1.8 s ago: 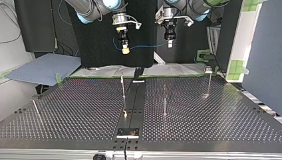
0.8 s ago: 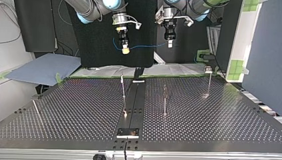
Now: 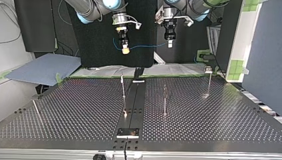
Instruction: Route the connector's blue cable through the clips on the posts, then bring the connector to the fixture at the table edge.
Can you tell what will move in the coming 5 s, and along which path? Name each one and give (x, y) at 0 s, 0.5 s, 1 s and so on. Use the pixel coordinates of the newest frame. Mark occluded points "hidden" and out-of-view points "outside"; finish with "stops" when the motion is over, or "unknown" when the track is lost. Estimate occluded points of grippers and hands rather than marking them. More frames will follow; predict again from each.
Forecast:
blue cable with connector: (141, 46) (141, 46) (141, 46) (141, 46) (141, 46) (141, 46) (141, 46) (141, 45) (141, 44) (141, 45) (141, 52)

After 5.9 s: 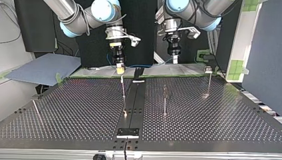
blue cable with connector: (141, 65) (143, 71) (145, 76) (147, 81) (144, 83) (143, 84) (142, 84) (142, 84) (142, 85) (141, 86) (140, 89)
robot's left gripper: (175, 62) (183, 68) (186, 73) (188, 81) (184, 86) (182, 89) (182, 89) (180, 91) (181, 93) (180, 97) (180, 100)
robot's right gripper: (121, 70) (118, 73) (118, 78) (118, 83) (114, 85) (112, 85) (112, 85) (113, 84) (113, 85) (112, 86) (107, 89)

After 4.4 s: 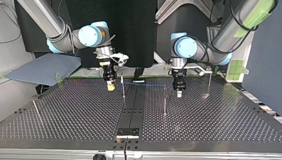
robot's left gripper: (179, 96) (180, 100) (180, 100) (180, 100) (180, 92) (176, 89) (178, 84) (174, 82) (175, 83) (175, 83) (172, 83)
robot's right gripper: (112, 86) (108, 89) (106, 90) (106, 89) stops

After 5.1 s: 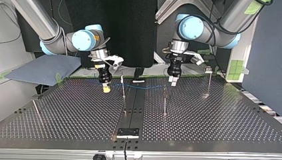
robot's left gripper: (172, 83) (172, 83) (172, 83) (166, 82) (155, 82) (150, 80) (149, 84) (150, 88) (152, 91) stops

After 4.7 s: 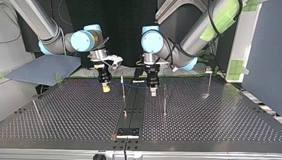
blue cable with connector: (138, 87) (137, 87) (137, 86) (137, 83) (137, 81) (137, 77) (136, 74) (135, 71) (134, 70) (133, 70) (132, 69)
robot's left gripper: (153, 92) (151, 92) (151, 92) (147, 87) (146, 82) (145, 78) (144, 77) (143, 73) (143, 72) stops
robot's right gripper: (108, 87) (108, 87) (108, 87) (107, 86) (105, 83) (104, 78) (102, 74) (99, 72) (101, 68) (97, 70) (94, 71)

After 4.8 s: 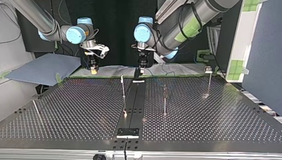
blue cable with connector: (132, 69) (131, 69) (129, 69) (127, 69) (126, 71) (125, 74) (126, 75) (126, 76) (126, 77) stops
robot's left gripper: (142, 72) (140, 72) (137, 72) (135, 72) (134, 72) (132, 76) (134, 78) (134, 79) (135, 80) (136, 80) (136, 83)
robot's right gripper: (95, 70) (92, 71) (90, 71) (87, 71) (86, 72) (86, 72) (86, 73) (85, 76) (85, 77) (85, 78) (84, 80)

